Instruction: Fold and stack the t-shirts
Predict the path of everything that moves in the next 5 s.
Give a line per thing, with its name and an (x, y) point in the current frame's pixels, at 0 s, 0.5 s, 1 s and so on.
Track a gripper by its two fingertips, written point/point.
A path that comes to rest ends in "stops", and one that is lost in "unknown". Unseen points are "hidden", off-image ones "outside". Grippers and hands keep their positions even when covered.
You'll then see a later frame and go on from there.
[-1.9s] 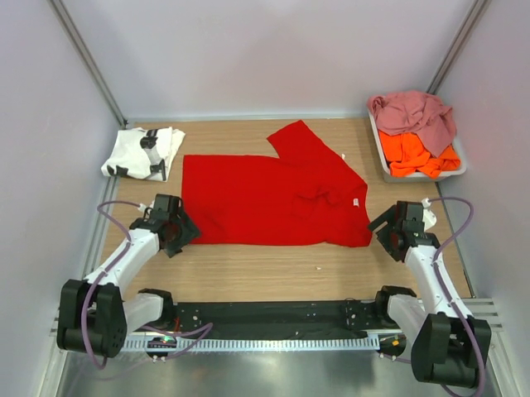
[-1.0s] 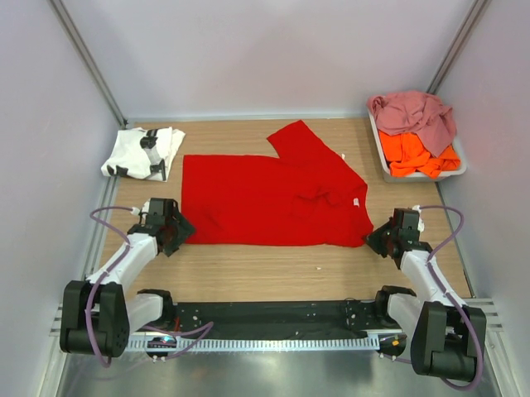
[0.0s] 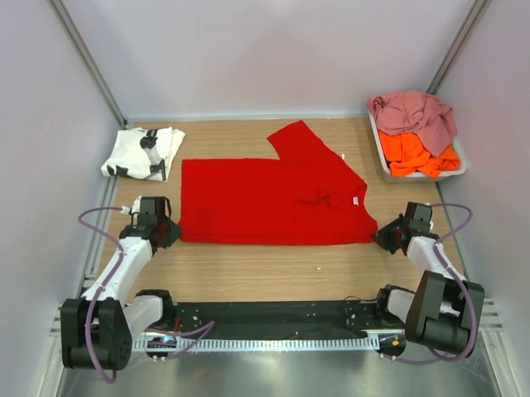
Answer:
robot's left gripper: (177, 235)/(177, 234) (174, 242)/(190, 225) (170, 221)/(193, 208) (167, 220)/(191, 208) (167, 220)/(190, 208) (163, 219)/(186, 207) stops
robot's right gripper: (374, 237)/(374, 238) (381, 221)/(395, 242) (337, 197)/(337, 197) (318, 197)/(318, 197) (310, 200)/(310, 200) (289, 184)/(289, 184) (315, 160)/(335, 163) (298, 119)/(321, 123) (294, 127)/(316, 129) (297, 127)/(301, 127) (301, 128)/(301, 128)

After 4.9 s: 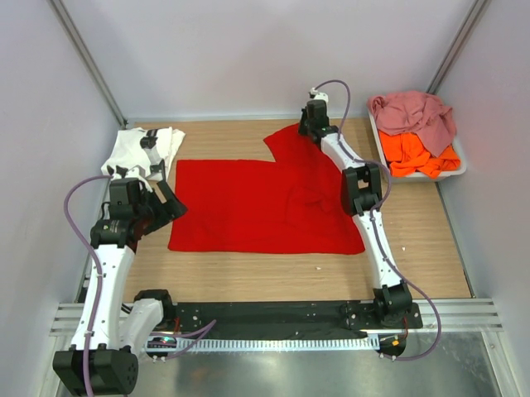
red t-shirt: (272, 201) (272, 201) (268, 206) (266, 211) (266, 213) (266, 213) (267, 212) (268, 212) (267, 209) (268, 208) (271, 215)
robot's left gripper: (164, 220)/(185, 208) (162, 220)/(184, 208) (160, 220)/(183, 207) (164, 189)/(181, 175) (174, 173)/(188, 162) (177, 167)/(188, 159) (187, 164)/(187, 164) (185, 172)/(185, 172) (179, 164)/(180, 164) (177, 166)/(177, 166) (176, 188)/(176, 188)
robot's right gripper: (300, 127)/(300, 127) (301, 124)/(301, 124) (306, 151)/(306, 151) (321, 190)/(321, 190) (323, 190)/(323, 190) (321, 191)/(321, 191) (326, 187)/(326, 187) (347, 169)/(347, 169) (351, 162)/(351, 162) (357, 134)/(357, 134) (363, 160)/(363, 160)

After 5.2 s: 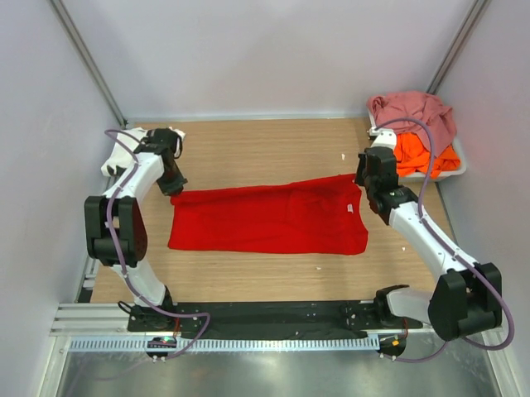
red t-shirt: (272, 219) (272, 219) (272, 219) (269, 214) (270, 208) (270, 204) (270, 204) (270, 204) (270, 204) (272, 205) (275, 206)
robot's left gripper: (177, 195)/(177, 195) (160, 215)/(184, 202) (175, 207)/(197, 195) (191, 218)/(210, 210) (244, 260)/(267, 256) (242, 270)/(271, 268) (203, 253)/(228, 246) (215, 266)/(235, 260) (224, 264)/(231, 262) (229, 267)/(240, 263) (230, 276)/(248, 273)
robot's right gripper: (365, 168)/(365, 168) (367, 195)/(391, 207) (348, 194)/(368, 205) (314, 185)/(334, 194) (267, 129)/(284, 135) (264, 128)/(282, 131) (305, 156)/(329, 162) (289, 259)/(310, 262) (274, 276)/(289, 277) (288, 278)/(288, 278) (304, 277)/(304, 277)

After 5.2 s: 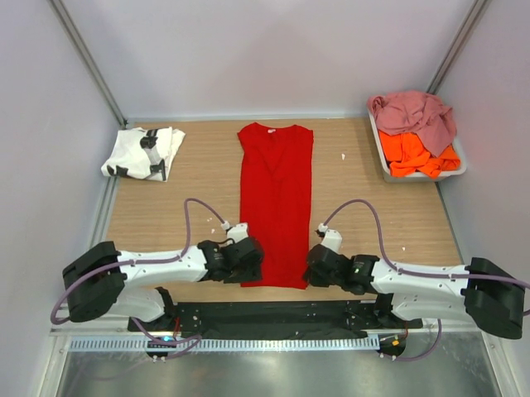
red t-shirt: (276, 206) (277, 206) (277, 206) (277, 208) (278, 208) (278, 208) (278, 210) (278, 192) (277, 181) stops
robot's left gripper: (241, 277)/(259, 275) (249, 276)/(252, 276) (243, 280)/(245, 280) (244, 282)/(244, 282) (234, 285)/(250, 282) (239, 285)/(256, 281) (253, 288)/(254, 288) (250, 249)/(250, 249) (247, 199)/(247, 199) (248, 184)/(248, 184) (226, 163)/(241, 157)
robot's right gripper: (305, 277)/(305, 277) (313, 277)/(313, 277) (313, 277)/(313, 277) (314, 278)/(314, 278) (310, 278)/(321, 279) (306, 280)/(319, 281) (313, 284)/(313, 284) (313, 243)/(313, 243) (312, 194)/(312, 194) (309, 180)/(309, 180) (308, 156)/(331, 159)

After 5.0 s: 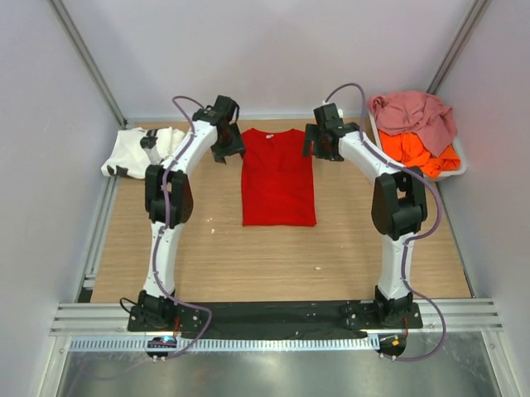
red t-shirt: (277, 177) (277, 177) (277, 177) (277, 177) (277, 181) (279, 201) (278, 202) (276, 191) (275, 185) stops
robot's left gripper: (228, 162)/(243, 157) (221, 213)/(237, 207) (231, 225)/(244, 218) (242, 225)/(249, 222) (247, 225)/(247, 225) (251, 258)/(251, 258) (242, 224)/(242, 224) (239, 181)/(240, 181) (221, 171)/(242, 160) (219, 185)/(239, 174) (229, 173)/(245, 164)
robot's right gripper: (307, 157)/(329, 159) (309, 211)/(331, 215) (307, 223)/(322, 227) (307, 221)/(311, 222) (309, 224)/(310, 224) (320, 246)/(321, 246) (320, 219)/(321, 219) (313, 181)/(313, 181) (308, 162)/(332, 170) (298, 150)/(321, 157) (288, 158)/(304, 163)

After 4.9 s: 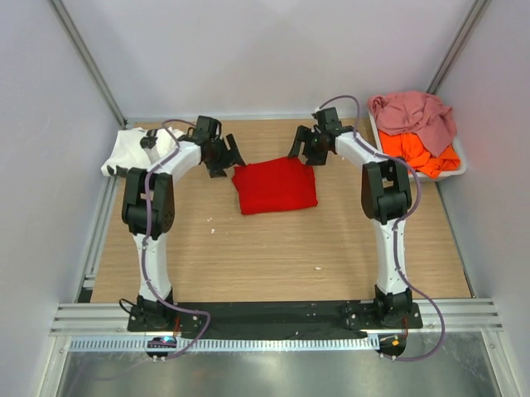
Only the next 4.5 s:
robot's left gripper: (228, 174)/(245, 165) (238, 169)/(242, 167) (241, 163)/(241, 163) (246, 166)/(246, 166) (248, 170)/(249, 170) (249, 174)/(249, 174) (249, 178)/(250, 178) (249, 175)/(250, 175) (245, 168)/(246, 168) (243, 184)/(244, 184)
robot's right gripper: (288, 158)/(305, 164) (292, 162)/(294, 162) (295, 161)/(295, 161) (296, 169)/(302, 171) (287, 158)/(300, 161) (280, 159)/(291, 161) (278, 161)/(285, 162) (281, 163)/(281, 163) (284, 161)/(284, 161) (292, 194)/(292, 194)

